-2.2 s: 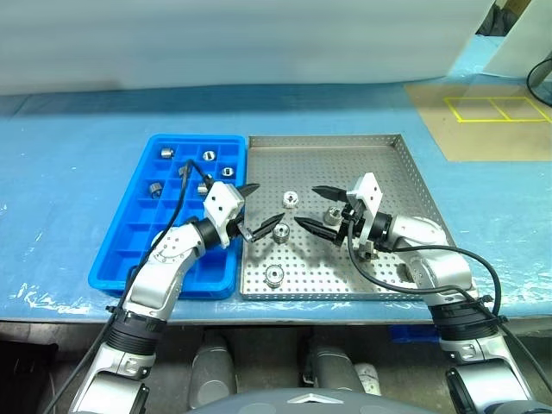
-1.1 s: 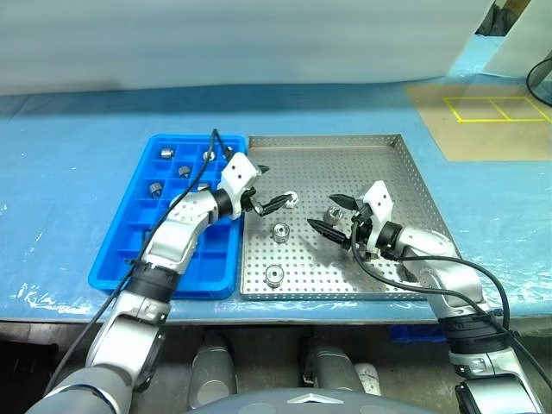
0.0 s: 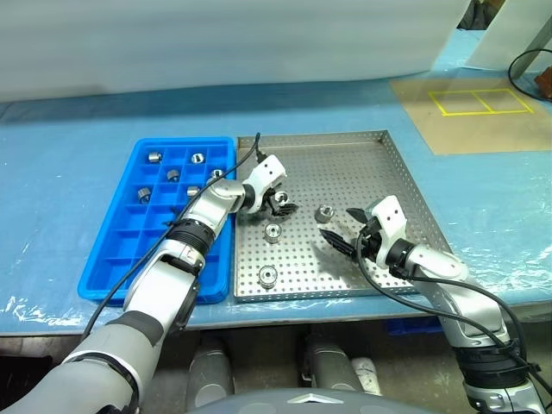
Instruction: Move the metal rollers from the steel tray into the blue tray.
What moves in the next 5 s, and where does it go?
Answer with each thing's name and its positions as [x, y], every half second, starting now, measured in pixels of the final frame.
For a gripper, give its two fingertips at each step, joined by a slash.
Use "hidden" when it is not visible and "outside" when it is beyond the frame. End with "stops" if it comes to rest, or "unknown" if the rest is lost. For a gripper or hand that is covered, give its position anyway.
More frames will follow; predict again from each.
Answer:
metal roller: [281, 198] [282, 196] [283, 193] [271, 190] [227, 189] [176, 191] [157, 208] [154, 220] hidden [137, 238] [128, 242]
metal roller: [273, 233] [273, 233] [273, 233] [274, 233] [282, 233] [293, 234] [298, 235] [300, 235] [295, 234] [283, 232] [276, 232]
metal roller: [267, 276] [267, 276] [267, 276] [269, 276] [275, 276] [284, 276] [289, 277] [290, 277] [286, 276] [275, 275] [270, 275]
metal roller: hidden hidden hidden hidden [370, 252] [380, 259] [385, 263] [386, 263] [382, 260] [375, 254] hidden
metal roller: [403, 268] [403, 268] [403, 268] [405, 268] [409, 270] hidden hidden hidden hidden [416, 273] [409, 269]
left gripper: [283, 184]/[299, 206] [283, 186]/[296, 205] [282, 187]/[292, 202] [270, 185]/[281, 197] [224, 186]/[238, 193] [170, 191]/[186, 192] [150, 209]/[168, 207] [147, 205]/[177, 203] [194, 178]/[233, 184] [272, 182]/[294, 204] [282, 208]/[296, 231]
right gripper: [346, 210]/[318, 229] [345, 209]/[318, 229] [343, 209]/[317, 229] [329, 196]/[305, 219] [301, 181]/[282, 207] [280, 183]/[266, 212] [277, 187]/[264, 217] [281, 189]/[268, 218] [298, 194]/[284, 222] [322, 206]/[305, 233] [329, 211]/[311, 237]

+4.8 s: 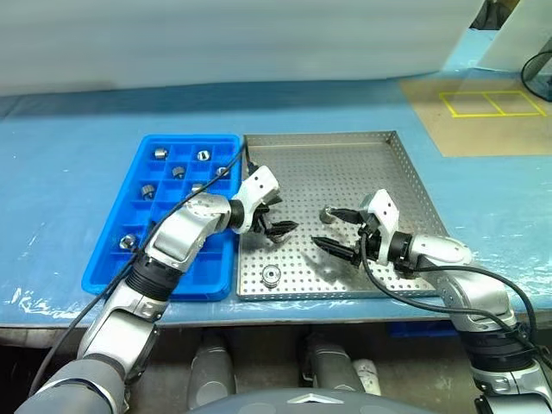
metal roller: [277, 233] [275, 231] [267, 200] [233, 186] [191, 194] [179, 200] hidden hidden hidden [160, 214] [160, 214]
metal roller: [271, 275] [270, 275] [270, 275] [274, 276] [284, 276] [287, 276] [284, 276] [273, 275] stops
metal roller: hidden hidden hidden hidden [384, 258] [384, 258] [383, 259] hidden [360, 247] stops
left gripper: [283, 200]/[299, 224] [279, 221]/[291, 241] [268, 191]/[283, 203] [229, 179]/[247, 182] [184, 190]/[202, 188] [178, 188]/[206, 189] [212, 179]/[252, 189] [280, 203]/[296, 231] [280, 236]/[282, 272] [279, 247]/[273, 285] [279, 251]/[269, 290]
right gripper: [329, 211]/[310, 237] [330, 211]/[311, 237] [324, 208]/[306, 234] [312, 207]/[295, 233] [295, 206]/[283, 235] [291, 207]/[280, 236] [301, 210]/[289, 239] [325, 219]/[309, 248] [335, 226]/[316, 253] [334, 229]/[317, 258] [335, 233]/[317, 262]

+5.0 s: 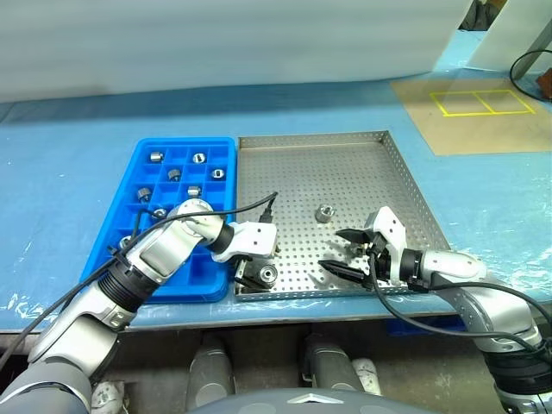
metal roller: [127, 242] [124, 246] [127, 244] [133, 239] [143, 232] hidden [160, 222] hidden [147, 230] [135, 236] [132, 238]
metal roller: [160, 214] [157, 216] [159, 215] [160, 215] hidden [192, 201] [191, 201] hidden hidden [167, 210] [164, 211]
metal roller: [268, 275] [267, 273] [267, 237] [241, 198] [198, 211] [174, 237] [173, 249] hidden hidden hidden hidden
metal roller: [325, 213] [322, 213] [324, 213] [325, 214] hidden hidden hidden hidden hidden [333, 215] [318, 193]
metal roller: [360, 248] [355, 248] [357, 248] hidden [379, 256] [389, 261] [389, 261] [386, 259] [377, 254] [368, 250] [365, 250]
metal roller: hidden hidden hidden [412, 271] [422, 277] hidden hidden hidden hidden [413, 271] [409, 269]
left gripper: [279, 251]/[269, 290] [275, 262]/[273, 288] [270, 230]/[278, 247] [238, 193]/[255, 199] [193, 207]/[211, 207] [167, 232]/[187, 229] [166, 244]/[187, 241] [181, 184]/[229, 189] [231, 186]/[266, 204] [277, 191]/[299, 222] [257, 190]/[283, 219]
right gripper: [335, 233]/[317, 262] [336, 232]/[317, 260] [326, 228]/[310, 257] [306, 218]/[294, 249] [288, 211]/[281, 244] [276, 214]/[273, 248] [278, 217]/[275, 251] [289, 206]/[280, 238] [309, 205]/[296, 229] [329, 209]/[313, 224] [316, 188]/[303, 198]

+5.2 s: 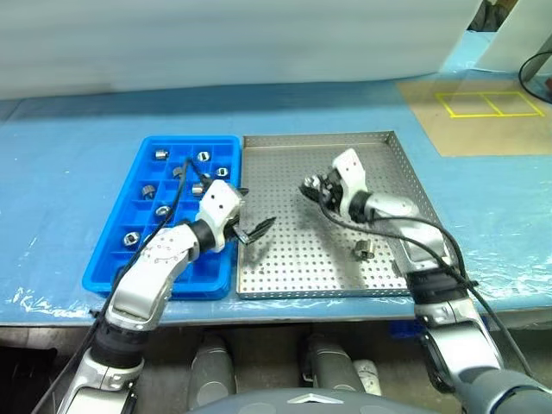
metal roller: [131, 239] [145, 230] [156, 224] [163, 220] [165, 219] [141, 232] [136, 236] [131, 239] [130, 240] [129, 241] [137, 236]
metal roller: [163, 211] [177, 206] [188, 201] [194, 199] [197, 198] [183, 203] [168, 209] [163, 211] [162, 213] [160, 213] [168, 210]
metal roller: [312, 185] [253, 175] [221, 197] [212, 214] [213, 223] hidden hidden hidden hidden hidden hidden
metal roller: [364, 249] hidden hidden hidden [397, 266] [383, 259] [368, 251] [364, 248] [352, 240] [324, 220] [282, 195]
metal roller: [407, 268] [433, 278] [438, 283] [443, 288] [445, 290] hidden [412, 264] hidden hidden hidden [405, 264]
left gripper: [249, 190]/[277, 217] [201, 201]/[243, 215] [176, 226]/[224, 233] [173, 233]/[221, 241] [181, 221]/[228, 232] [221, 194]/[259, 212] [263, 185]/[291, 210] [277, 190]/[302, 218] [279, 196]/[301, 228] [277, 207]/[295, 244] [255, 212]/[276, 248]
right gripper: [311, 179]/[299, 187] [256, 168]/[240, 182] [225, 189]/[210, 206] [216, 206]/[204, 224] [222, 203]/[208, 227] [268, 188]/[250, 214] [328, 203]/[307, 223] [357, 226]/[336, 245] [352, 231]/[335, 248] [323, 213]/[309, 227] [282, 188]/[269, 201]

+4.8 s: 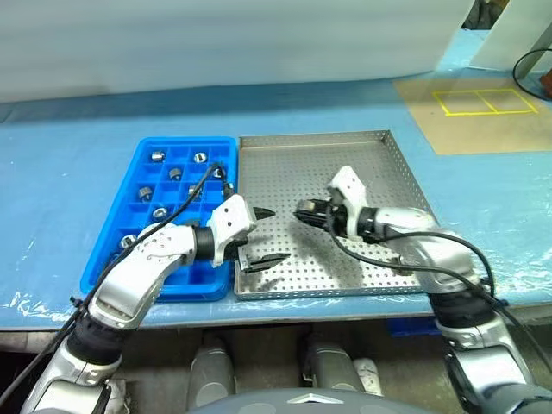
metal roller: [129, 241] [146, 230] [151, 226] [155, 224] [159, 222] [137, 234] [125, 243] [124, 245] [125, 244] [130, 241] [135, 237]
metal roller: [160, 214] [178, 205] [182, 203] [186, 202] [191, 200] [169, 208] [157, 216] [156, 217] [157, 216] [162, 213] [167, 210]
metal roller: [306, 208] [254, 184] [239, 195] [234, 201] [239, 206] hidden hidden hidden hidden hidden hidden
metal roller: [405, 264] hidden [434, 278] [436, 281] [440, 282] [416, 267] [404, 259] [403, 258] [377, 247] [337, 230] [296, 212]
left gripper: [276, 213]/[291, 254] [232, 212]/[259, 241] [217, 216]/[248, 242] [217, 216]/[248, 242] [222, 204]/[253, 229] [271, 194]/[293, 224] [299, 207]/[313, 243] [304, 211]/[317, 248] [294, 213]/[309, 248] [276, 213]/[295, 246] [257, 214]/[280, 244]
right gripper: [306, 202]/[293, 214] [254, 177]/[241, 191] [240, 188]/[228, 201] [237, 193]/[225, 208] [244, 181]/[231, 211] [337, 196]/[317, 216] [398, 224]/[370, 241] [404, 242]/[386, 259] [381, 237]/[366, 254] [339, 220]/[325, 237] [298, 204]/[285, 221]

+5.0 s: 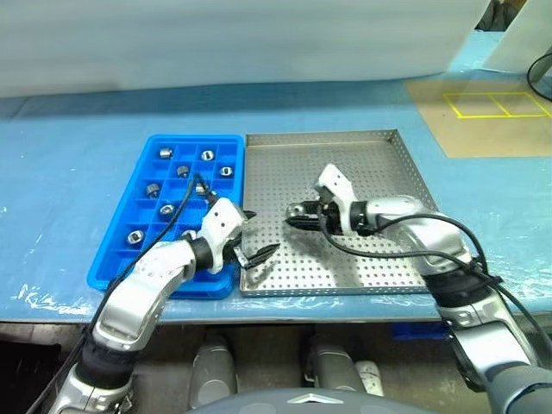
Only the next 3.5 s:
metal roller: [135, 237] [154, 226] [166, 219] [166, 219] [168, 217] [161, 221] [145, 230] [131, 237]
metal roller: [167, 210] [185, 203] [197, 198] [198, 198] [200, 198] hidden hidden [162, 210]
metal roller: [189, 236] [205, 229] [215, 226] [216, 226] [217, 225] [212, 227] hidden hidden
metal roller: hidden [236, 206] [248, 204] [248, 204] hidden [244, 204] hidden hidden
metal roller: [296, 212] [241, 214] [231, 235] [233, 247] [235, 254] [228, 257] [215, 260] [204, 265]
left gripper: [257, 214]/[280, 244] [223, 228]/[254, 254] [213, 240]/[248, 265] [209, 248]/[244, 274] [212, 236]/[246, 266] [227, 203]/[258, 229] [244, 192]/[271, 217] [258, 181]/[282, 207]
right gripper: [298, 204]/[285, 221] [241, 204]/[231, 226] [233, 224]/[227, 248] [232, 235]/[229, 260] [224, 229]/[228, 267] [273, 192]/[262, 223] [307, 191]/[288, 214] [332, 185]/[307, 205]

